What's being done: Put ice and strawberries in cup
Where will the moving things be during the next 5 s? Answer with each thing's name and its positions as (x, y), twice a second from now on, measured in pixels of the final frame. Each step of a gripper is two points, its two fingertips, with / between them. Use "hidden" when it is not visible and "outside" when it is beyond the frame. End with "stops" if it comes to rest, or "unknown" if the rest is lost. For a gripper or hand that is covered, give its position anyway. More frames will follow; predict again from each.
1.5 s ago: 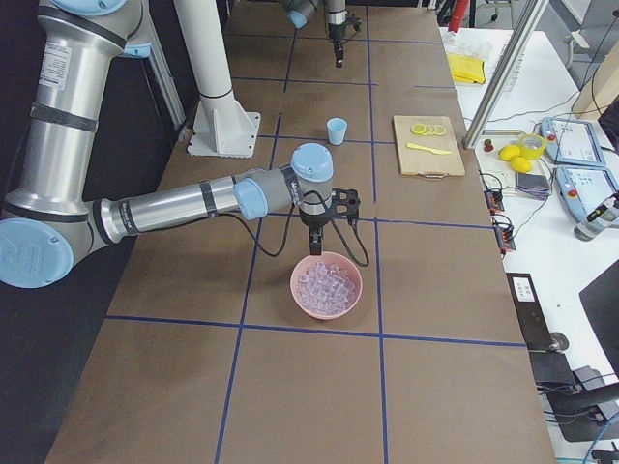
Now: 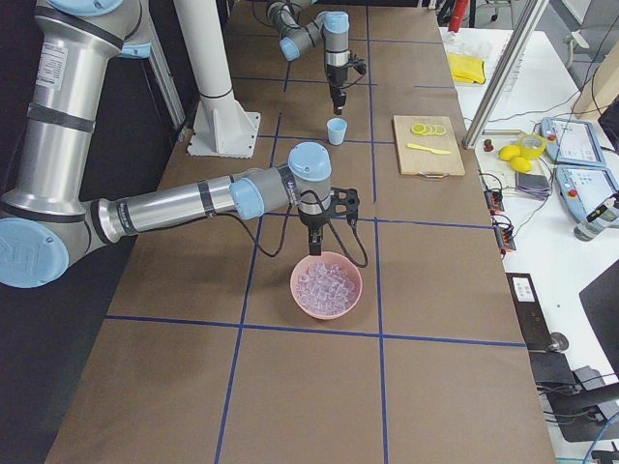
robot's left gripper: (336, 112)/(339, 115) (337, 112)/(341, 119) (339, 90)/(342, 97) (345, 39)/(343, 47) outside outside outside stops
robot's right gripper: (318, 223)/(318, 251) (318, 224)/(317, 253) (318, 236)/(320, 265) (318, 257)/(323, 289) (322, 267)/(326, 299) (324, 266)/(329, 298) (319, 269)/(324, 301) (312, 273)/(318, 305) stops

